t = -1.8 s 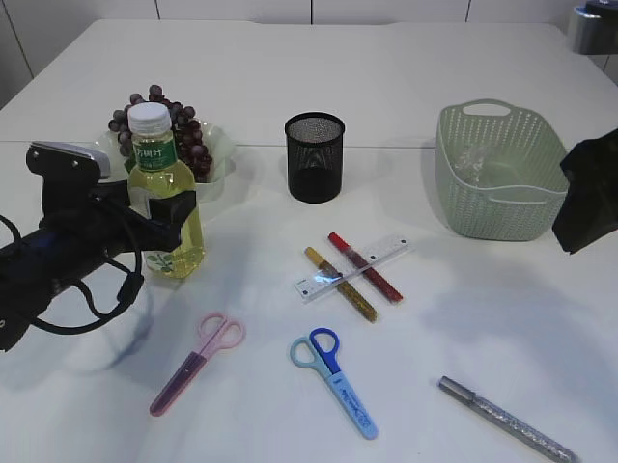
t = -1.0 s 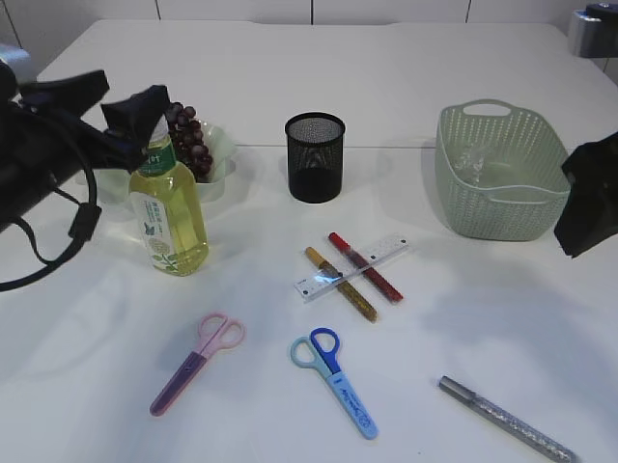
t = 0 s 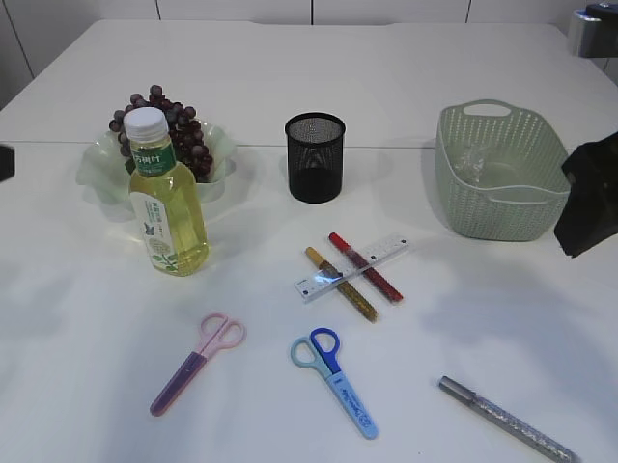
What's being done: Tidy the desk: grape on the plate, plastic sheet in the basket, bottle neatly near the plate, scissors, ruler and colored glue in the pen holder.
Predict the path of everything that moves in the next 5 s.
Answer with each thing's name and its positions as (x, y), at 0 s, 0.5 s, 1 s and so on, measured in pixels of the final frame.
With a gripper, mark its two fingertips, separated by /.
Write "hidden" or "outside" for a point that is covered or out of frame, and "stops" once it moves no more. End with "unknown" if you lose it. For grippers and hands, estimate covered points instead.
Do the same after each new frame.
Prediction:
blue scissors: (334, 377) (334, 377) (334, 377) (334, 377) (334, 377) (334, 377) (334, 377) (334, 377) (334, 377) (331, 381) (319, 380)
robot's left gripper: outside/(3, 163) outside outside/(29, 372) outside/(32, 365) outside/(19, 385) outside/(12, 394) stops
robot's right gripper: (569, 244)/outside (560, 232)/outside (535, 240)/(593, 234) (416, 313)/(472, 299) (296, 356)/(347, 332) (298, 390)/(345, 365) (304, 391)/(348, 365) (304, 392)/(347, 366) (306, 396)/(348, 370) (318, 388)/(336, 377) (318, 386)/(333, 377)

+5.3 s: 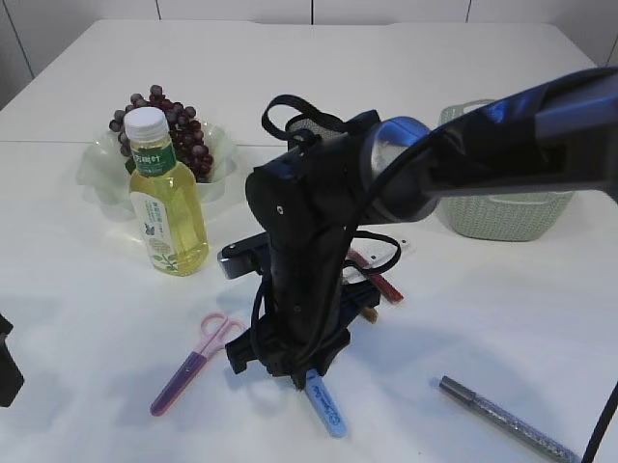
blue scissors: (310, 375) (322, 318) (306, 191) (295, 100) (293, 71) (297, 76) (302, 93) (312, 128) (320, 157) hidden hidden
robot's left gripper: outside/(11, 393) outside/(9, 393) outside/(9, 393) outside/(9, 399) outside/(8, 400) outside/(8, 401) outside/(9, 406) outside/(6, 406) outside/(1, 406) outside outside
robot's right gripper: (301, 379)/(316, 370) (314, 324)/(330, 319) (298, 193)/(310, 197) (289, 91)/(300, 94) (292, 79)/(303, 79) (296, 68)/(306, 66) (296, 95)/(309, 90) (292, 87)/(310, 82) (366, 79)/(394, 77) (407, 77)/(439, 73) (413, 208)/(449, 199)

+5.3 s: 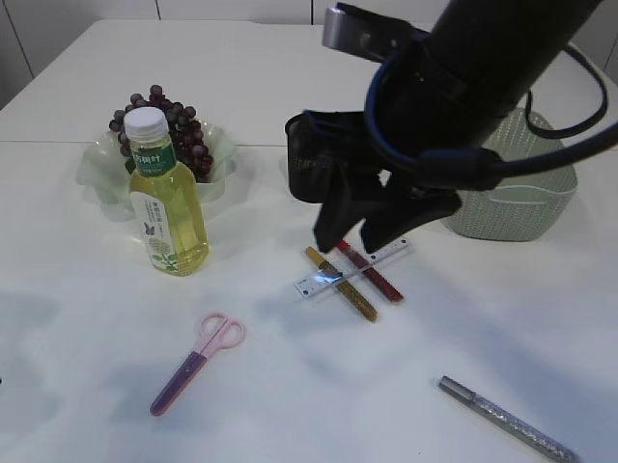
robot's left gripper: outside outside (21, 354)/(49, 368) (140, 315)/(176, 333) (188, 345)/(223, 361) (187, 343)/(221, 360) (191, 338)/(225, 354) (192, 349)/(225, 366) (197, 347)/(230, 364) (198, 348)/(231, 366) (199, 347)/(226, 363)
robot's right gripper: (327, 239)/(368, 242) (252, 172)/(292, 189) (334, 226)/(373, 226) (410, 229)/(448, 219) (458, 254)/(496, 241) (495, 293)/(532, 281) stops

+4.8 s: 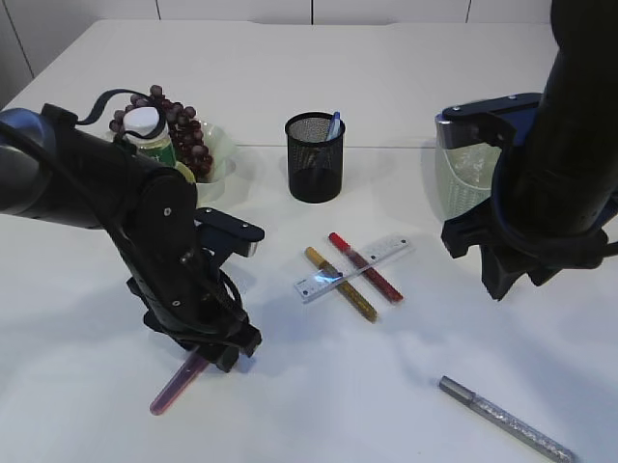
pink scissors: (199, 360) (200, 358) (201, 357) (202, 357) (202, 357) (202, 357) (208, 350) (220, 309) (254, 221) (293, 125) (323, 51)
robot's left gripper: (199, 346)/(230, 364) (202, 351)/(216, 360) (202, 351)/(216, 360) (205, 348)/(219, 357) (204, 348)/(218, 357) (206, 348)/(218, 355) (207, 345)/(219, 353) (222, 301)/(234, 307) (251, 204)/(265, 209) (289, 88)/(304, 92) (328, 28)/(343, 30)
robot's right gripper: (493, 289)/(531, 278) (493, 289)/(531, 278) (497, 289)/(535, 277) (501, 290)/(539, 277) (502, 291)/(539, 278) (503, 291)/(540, 278) (503, 291)/(540, 278) (503, 292)/(540, 279) (503, 292)/(540, 279) (528, 286)/(564, 270) (535, 282)/(571, 264)

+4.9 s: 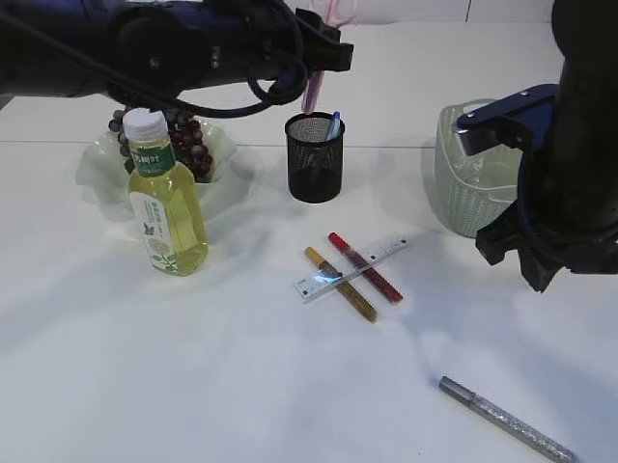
pink scissors: (323, 52) (325, 49) (328, 46) (327, 62) (322, 102) (317, 143) (315, 157) stops
robot's left gripper: (320, 37)/(335, 40) (335, 26)/(350, 29) (326, 30)/(340, 33) (326, 41)/(340, 44) (323, 62)/(341, 66) (320, 63)/(341, 69) (285, 38)/(309, 42) (176, 55)/(204, 64) (120, 167)/(148, 179) (62, 263)/(91, 273) outside/(18, 284)
robot's right gripper: (535, 282)/(571, 264) (535, 282)/(571, 264) (532, 279)/(568, 261) (531, 278)/(566, 260) (531, 278)/(566, 260) (530, 278)/(566, 261) (530, 278)/(566, 261) (532, 280)/(568, 262) (505, 273)/(540, 257) (392, 258)/(428, 261) (377, 238)/(409, 259)

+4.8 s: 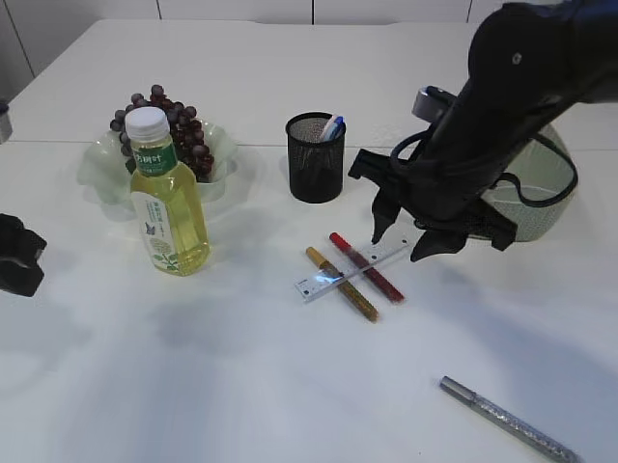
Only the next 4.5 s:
clear plastic ruler: (353, 267) (353, 267) (353, 267) (353, 267) (353, 267) (353, 267) (353, 267) (353, 265) (343, 252) (365, 199)
robot's left gripper: (2, 278)/(33, 283) outside/(15, 285) outside/(14, 283) outside/(14, 282) outside/(13, 282) outside/(13, 281) outside/(13, 281) outside/(14, 280) stops
robot's right gripper: (376, 239)/(411, 255) (385, 232)/(412, 253) (376, 218)/(406, 241) (377, 239)/(408, 262) (374, 241)/(402, 266) (366, 239)/(393, 264) (371, 242)/(395, 264) (373, 243)/(389, 258) (363, 231)/(378, 247) (370, 186)/(390, 198)

